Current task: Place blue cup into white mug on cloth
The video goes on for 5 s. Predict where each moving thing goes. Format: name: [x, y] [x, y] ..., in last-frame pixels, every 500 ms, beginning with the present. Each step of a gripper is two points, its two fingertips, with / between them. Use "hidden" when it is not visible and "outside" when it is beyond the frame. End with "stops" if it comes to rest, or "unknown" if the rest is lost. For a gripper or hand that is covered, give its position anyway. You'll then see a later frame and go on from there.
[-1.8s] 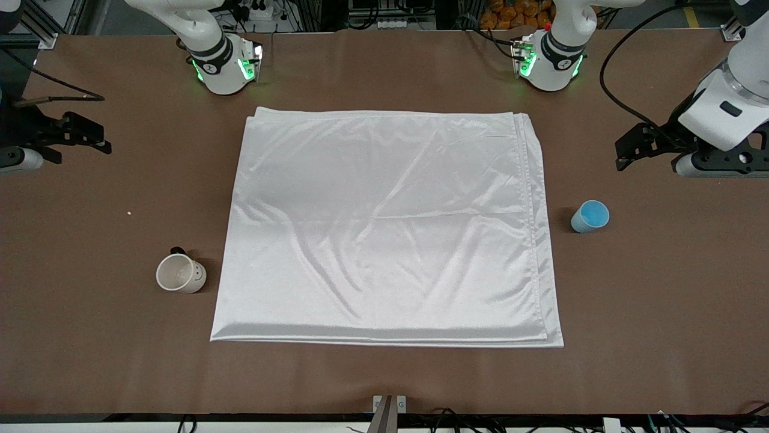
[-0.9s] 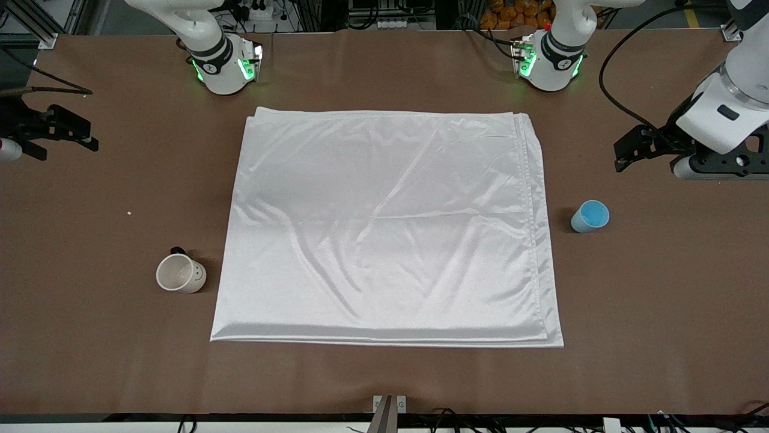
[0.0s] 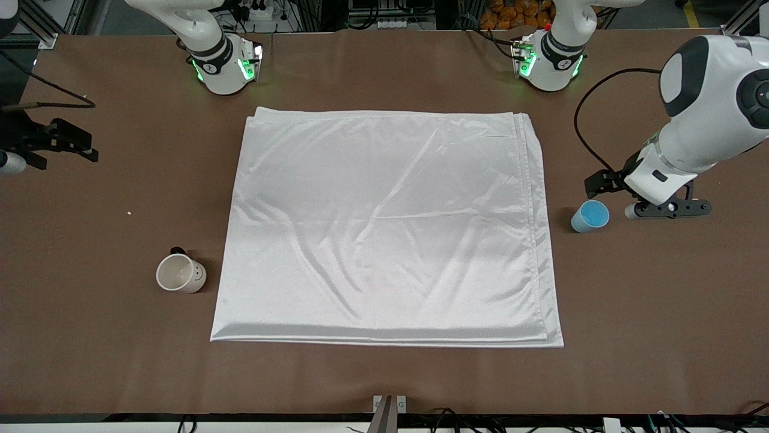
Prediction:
white mug: [181, 273] [181, 273] [181, 273] [181, 273] [181, 273] [181, 273] [181, 275] [180, 278] [184, 280] [224, 278] [293, 263]
blue cup: [590, 216] [590, 216] [590, 216] [590, 216] [589, 217] [587, 218] [586, 219] [586, 221] [586, 222] [596, 230] [615, 236]
left gripper: [96, 160]/[44, 168] [123, 195]/[77, 202] [150, 209]/[112, 220] [167, 226]/[137, 236] [179, 237]/[155, 246] [183, 246]/[163, 254] [183, 254]/[169, 262] [183, 257]/[174, 264] [186, 258]/[177, 266] [228, 257]/[217, 264] [297, 243]/[287, 249]
right gripper: [590, 197]/[634, 202] [580, 202]/[619, 210] [572, 204]/[607, 214] [568, 212]/[599, 219] [566, 218]/[593, 223] [569, 221]/[590, 225] [572, 221]/[589, 225] [573, 222]/[589, 226] [573, 223]/[589, 227] [583, 230]/[600, 234] [601, 234]/[622, 239]

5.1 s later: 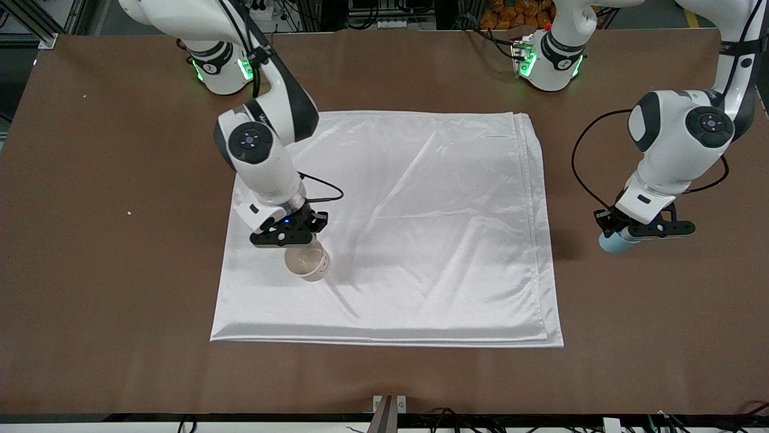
white mug: [308, 260] [356, 242] [376, 233] stops
blue cup: [619, 237] [642, 230] [655, 219] [657, 204] [635, 199] [596, 196] [558, 196] [476, 195] [440, 203] [401, 218] [384, 230]
left gripper: [312, 239]/[302, 245] [359, 224]/[350, 229] [381, 216]/[371, 220] [389, 218]/[374, 220] [386, 204]/[353, 206] [354, 190]/[306, 191] [274, 177]/[220, 177] [195, 165]/[139, 167] [147, 163]/[90, 165] [118, 160]/[63, 165] [104, 158]/[50, 164]
right gripper: [606, 235]/[627, 239] [630, 227]/[654, 231] [643, 215]/[668, 220] [646, 200]/[673, 204] [623, 194]/[649, 199] [583, 190]/[608, 196] [522, 189]/[546, 196] [478, 191]/[500, 197] [428, 200]/[449, 204] [389, 217]/[410, 217] [373, 229]/[394, 229]

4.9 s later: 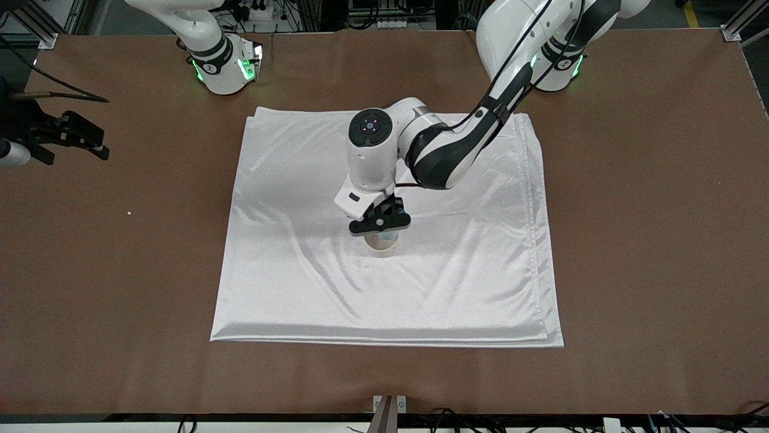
right gripper: [374, 229]/[394, 229] [371, 232]/[392, 232] [371, 236]/[392, 235] [369, 236]/[394, 235] [365, 235]/[396, 234] [359, 229]/[402, 226] [399, 210]/[446, 212] [476, 189]/[525, 187] [545, 167]/[596, 164] [590, 151]/[646, 149] [608, 149]/[664, 149]

